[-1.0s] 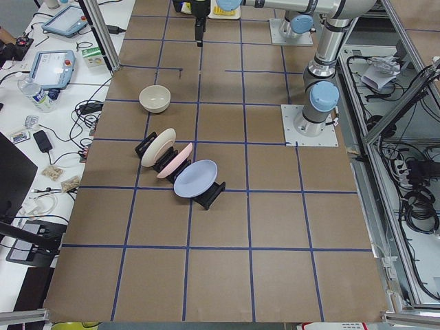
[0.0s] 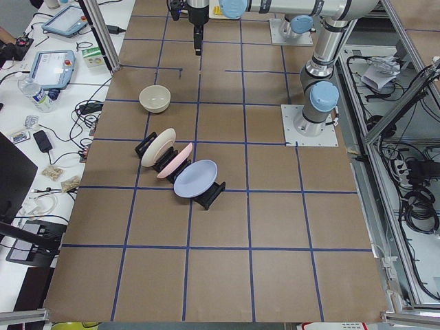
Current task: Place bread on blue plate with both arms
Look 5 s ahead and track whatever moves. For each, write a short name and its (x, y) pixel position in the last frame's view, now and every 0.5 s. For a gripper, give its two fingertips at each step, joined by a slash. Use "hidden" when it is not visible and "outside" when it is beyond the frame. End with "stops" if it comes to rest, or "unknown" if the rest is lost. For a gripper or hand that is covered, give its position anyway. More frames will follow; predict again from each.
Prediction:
blue plate: (195, 179) (195, 179) (195, 179) (195, 179) (195, 179) (195, 179) (195, 179) (197, 179) (208, 154) (219, 129) (221, 102)
right gripper: (198, 55)/(198, 53) (198, 90)/(199, 86) (200, 134)/(203, 129) (203, 177)/(208, 172) (202, 185)/(207, 180) (201, 190)/(207, 185) (202, 191)/(205, 188) (204, 191)/(207, 188) (213, 167)/(216, 164) (223, 143)/(225, 140) (224, 116)/(226, 114)

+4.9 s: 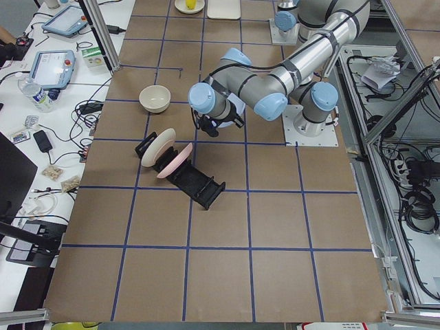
blue plate: (227, 110) (205, 80) (196, 65) (195, 62) (199, 68) stops
yellow ridged bread: hidden hidden hidden (198, 12) (198, 30) (199, 43) (200, 56) (201, 65) stops
right gripper: (230, 124)/(232, 122) (207, 92)/(209, 90) (197, 76)/(199, 75) (194, 72)/(196, 70) (195, 76)/(197, 74) (196, 71)/(197, 69) (197, 67)/(198, 64) (202, 62)/(202, 58) (210, 56)/(210, 53) (209, 53)/(209, 50) (208, 52)/(208, 49)
left gripper: outside outside outside (195, 14)/(195, 9) (195, 31)/(195, 27) (196, 44)/(196, 40) (197, 57)/(197, 53) (198, 67)/(198, 62) (197, 66)/(197, 61) (195, 57)/(195, 52) (192, 45)/(192, 40)

